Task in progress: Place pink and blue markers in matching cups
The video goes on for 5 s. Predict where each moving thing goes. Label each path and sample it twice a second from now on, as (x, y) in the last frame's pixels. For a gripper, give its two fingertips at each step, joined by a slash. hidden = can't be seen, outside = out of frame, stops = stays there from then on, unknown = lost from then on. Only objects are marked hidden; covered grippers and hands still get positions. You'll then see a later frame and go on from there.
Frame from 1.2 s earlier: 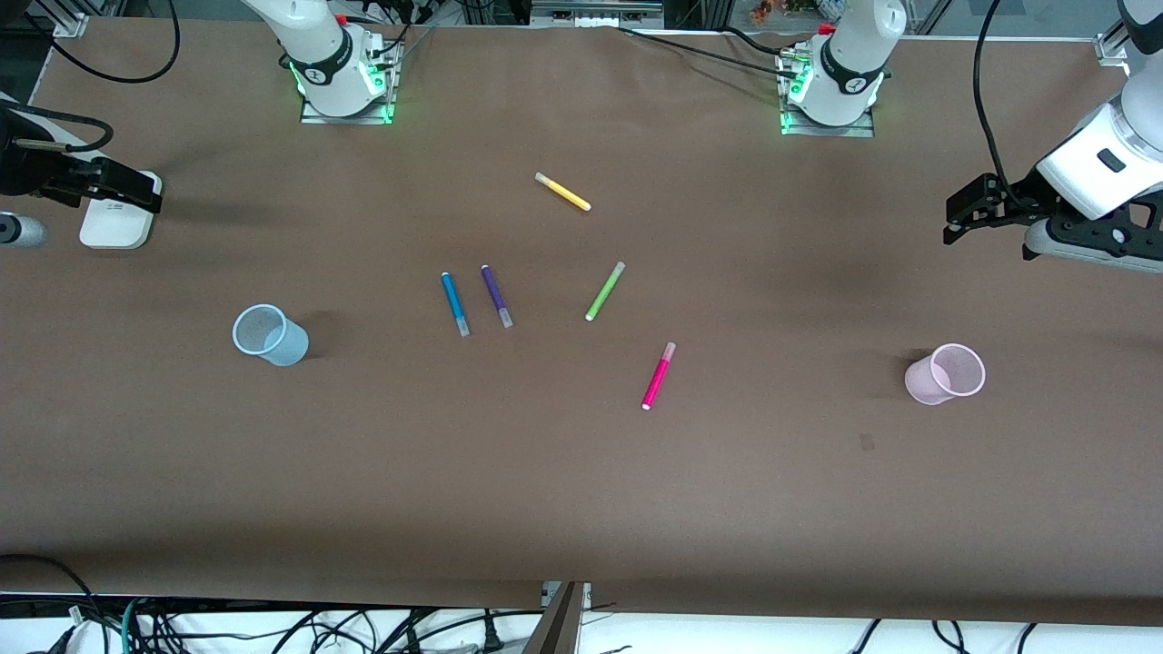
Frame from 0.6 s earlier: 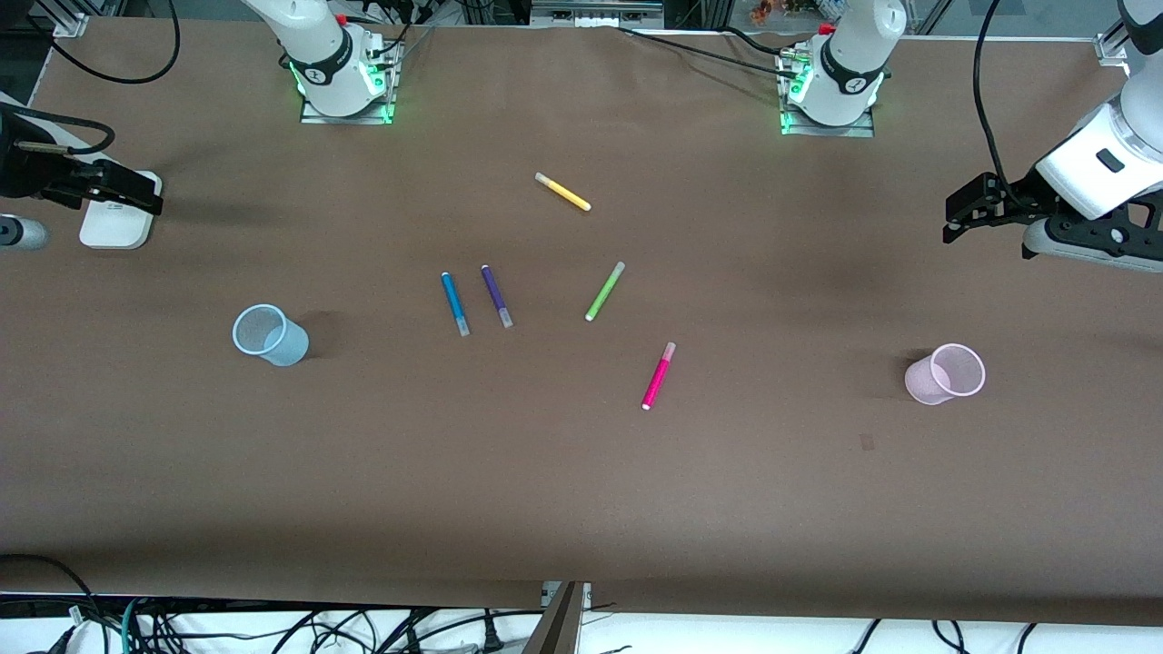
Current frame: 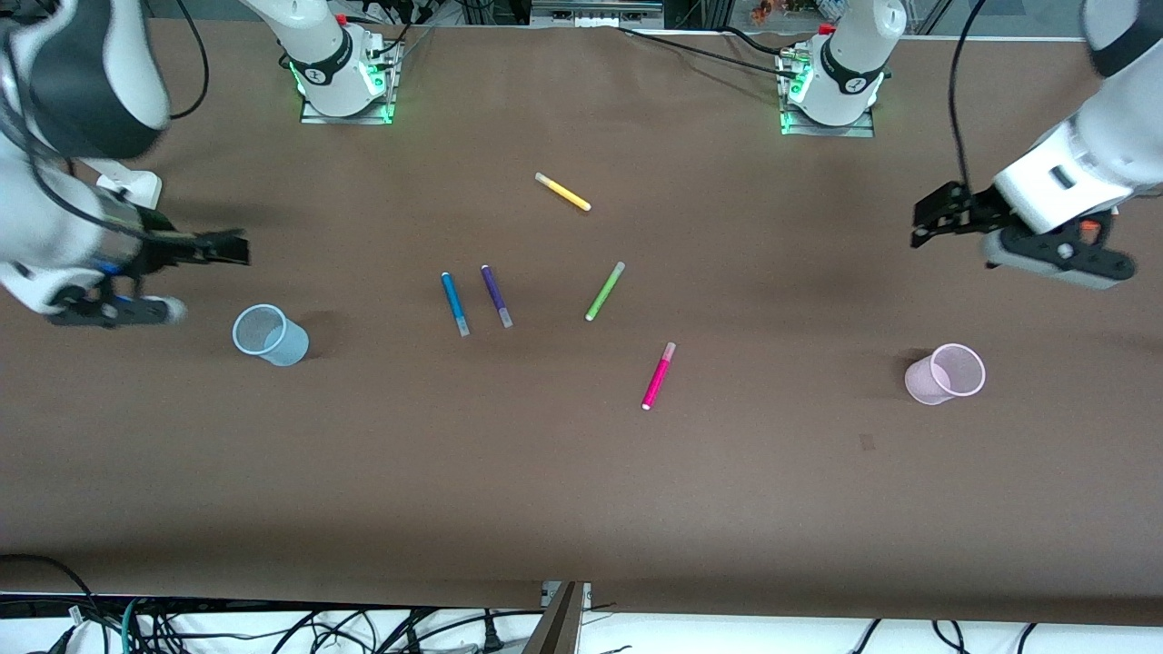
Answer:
blue marker: (454, 303) (454, 303) (454, 303) (454, 303) (454, 303) (453, 304) (445, 309) hidden hidden (265, 336) (269, 334)
pink marker: (658, 376) (658, 376) (658, 376) (660, 378) (664, 381) (674, 382) (750, 374) (901, 372) hidden hidden hidden
robot's left gripper: (902, 248)/(969, 267) (764, 325)/(818, 345) (666, 340)/(713, 354) (657, 349)/(704, 359) (654, 351)/(687, 357) (666, 355)/(675, 356) (747, 336)/(757, 338) (924, 313)/(934, 318) (1031, 326)/(1040, 334) (1024, 319)/(1033, 326) (1018, 320)/(1027, 328)
robot's right gripper: (191, 264)/(255, 263) (312, 311)/(369, 301) (390, 337)/(440, 322) (422, 346)/(469, 335) (435, 339)/(477, 329) (449, 334)/(464, 330) (444, 344)/(453, 341) (372, 347)/(380, 341) (291, 353)/(296, 344) (273, 348)/(275, 339) (288, 338)/(288, 328)

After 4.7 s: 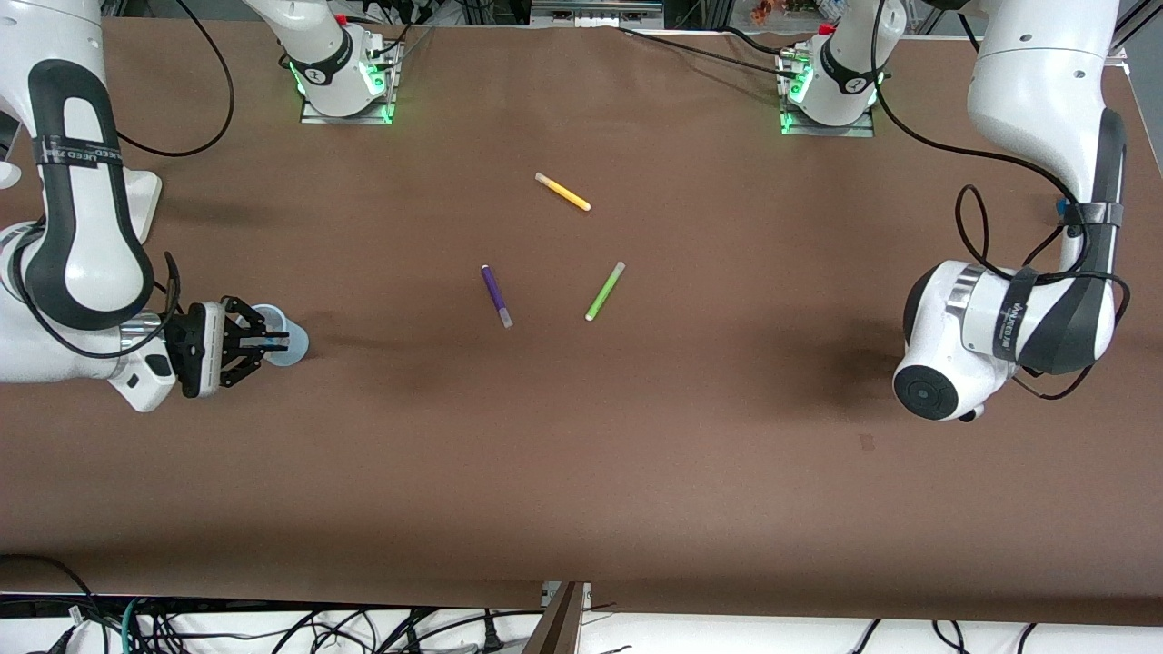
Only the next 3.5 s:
robot's left gripper: (1023, 319)/(1031, 326) (1013, 320)/(1023, 329) (991, 310)/(1034, 348) (939, 306)/(1003, 336) (945, 297)/(1019, 317) (959, 243)/(1035, 258) (962, 232)/(1037, 245) (971, 235)/(1043, 247)
robot's right gripper: (284, 346)/(285, 336) (284, 335)/(284, 325) (280, 337)/(278, 322) (242, 355)/(250, 302) (218, 331)/(259, 296) (216, 284)/(278, 272) (92, 197)/(167, 193) (95, 184)/(170, 180)

